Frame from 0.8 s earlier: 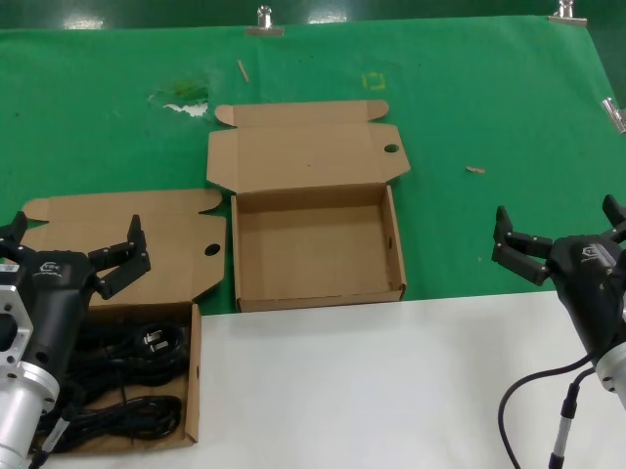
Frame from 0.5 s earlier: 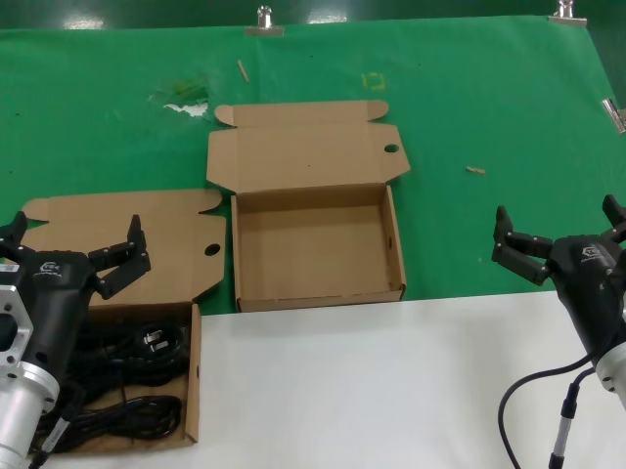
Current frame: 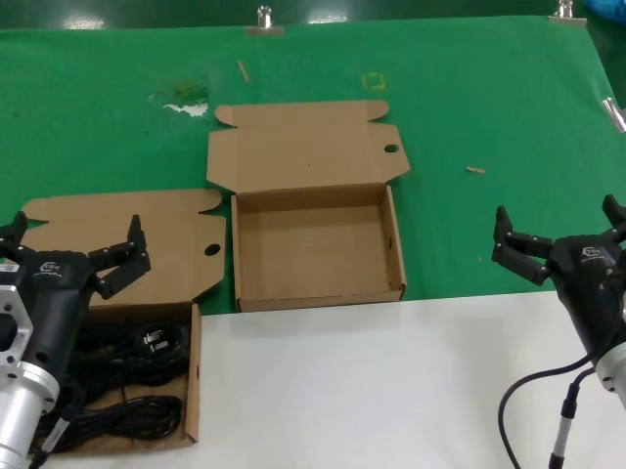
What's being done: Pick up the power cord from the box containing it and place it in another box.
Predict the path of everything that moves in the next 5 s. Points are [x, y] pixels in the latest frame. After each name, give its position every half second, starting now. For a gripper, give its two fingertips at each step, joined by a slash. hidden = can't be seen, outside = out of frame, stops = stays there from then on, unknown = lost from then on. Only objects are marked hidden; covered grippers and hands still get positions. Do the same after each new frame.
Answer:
bundled black power cord: [111, 358] [111, 358] [111, 358] [111, 358] [111, 358] [111, 358] [111, 358] [111, 358] [111, 358] [111, 356] [140, 310]
left gripper: [22, 213]/[136, 216] [22, 213]/[136, 216] [22, 213]/[136, 216] [10, 206]/[127, 210] [0, 188]/[93, 189] [0, 278]/[106, 315] [25, 279]/[96, 367] [44, 306]/[103, 388] [56, 318]/[102, 386] [71, 331]/[95, 376] [110, 298]/[122, 328]
right gripper: [501, 206]/[607, 195] [501, 206]/[607, 195] [501, 206]/[606, 195] [505, 200]/[598, 191] [516, 190]/[576, 184] [534, 186]/[557, 183] [543, 185]/[550, 184] stops

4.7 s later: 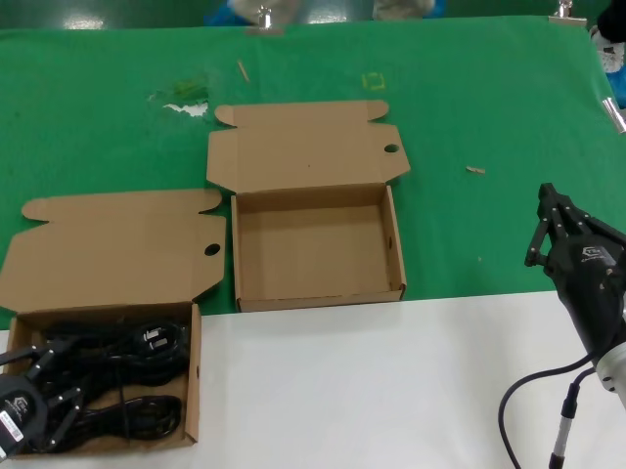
bundled black power cord: [111, 356] [159, 280] [207, 204] [253, 158] [293, 237] [293, 254] [282, 256] [274, 257] stops
left gripper: [79, 338]/[92, 373] [130, 271]/[142, 297] [181, 205]/[193, 221] [230, 166]/[241, 176] [272, 241]/[281, 254] [259, 232]/[286, 256] [233, 201]/[281, 240] [191, 171]/[263, 218] [87, 140]/[197, 175] [42, 141]/[165, 167] [35, 161]/[156, 181]
right gripper: [543, 185]/[550, 184] [543, 185]/[549, 184] [542, 185]/[549, 184] [542, 185]/[549, 185] [543, 185]/[550, 184] [543, 185]/[550, 184] [543, 185]/[550, 184] [543, 185]/[550, 184] [543, 185]/[550, 184] [537, 185]/[553, 183] [520, 189]/[571, 184]

